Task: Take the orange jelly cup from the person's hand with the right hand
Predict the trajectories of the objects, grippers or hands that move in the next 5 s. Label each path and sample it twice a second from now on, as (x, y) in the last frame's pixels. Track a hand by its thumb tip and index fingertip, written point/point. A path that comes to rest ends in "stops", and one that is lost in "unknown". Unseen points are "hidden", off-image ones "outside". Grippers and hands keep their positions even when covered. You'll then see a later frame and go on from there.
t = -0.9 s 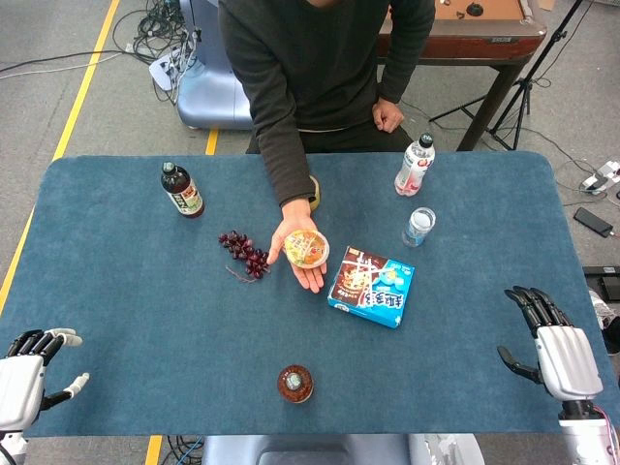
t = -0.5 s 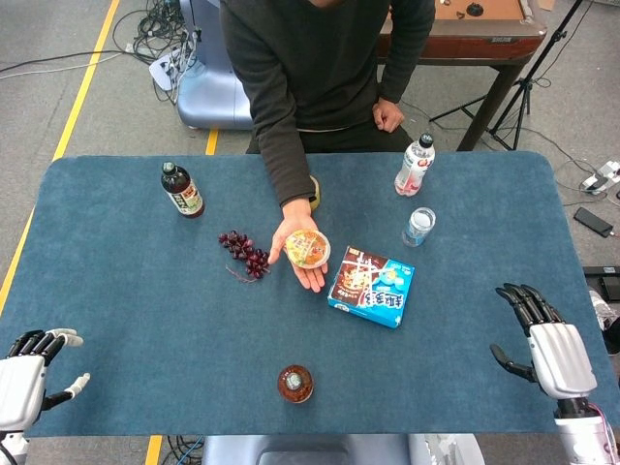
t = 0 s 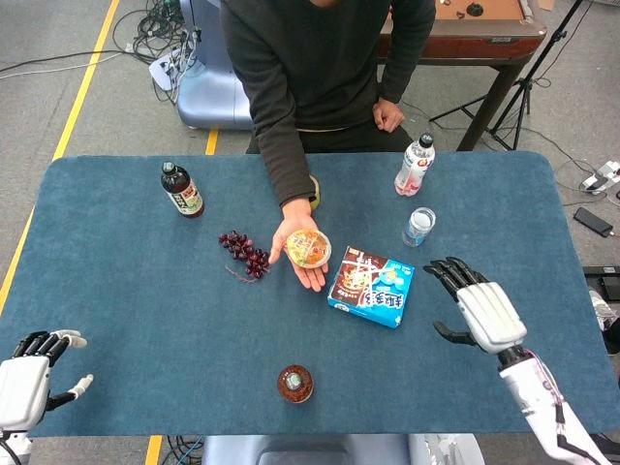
orange jelly cup: (308, 248) (308, 248) (308, 248) (306, 248) (307, 247) (309, 249) (359, 251) (384, 260) (381, 267) stops
left robot hand: (91, 377)/(85, 343) (90, 379)/(84, 345) (85, 379)/(79, 345) (81, 380)/(74, 346) (79, 381)/(73, 347) (77, 381)/(70, 348) (77, 382)/(71, 348) (81, 382)/(75, 348) stops
right robot hand: (435, 324)/(424, 267) (367, 283)/(350, 232) (321, 276)/(300, 225) (305, 276)/(285, 227) (304, 274)/(286, 229) (304, 269)/(289, 232) (352, 270)/(338, 233) (378, 280)/(365, 243) (375, 286)/(360, 250) (388, 283)/(373, 238) (453, 298)/(447, 246)

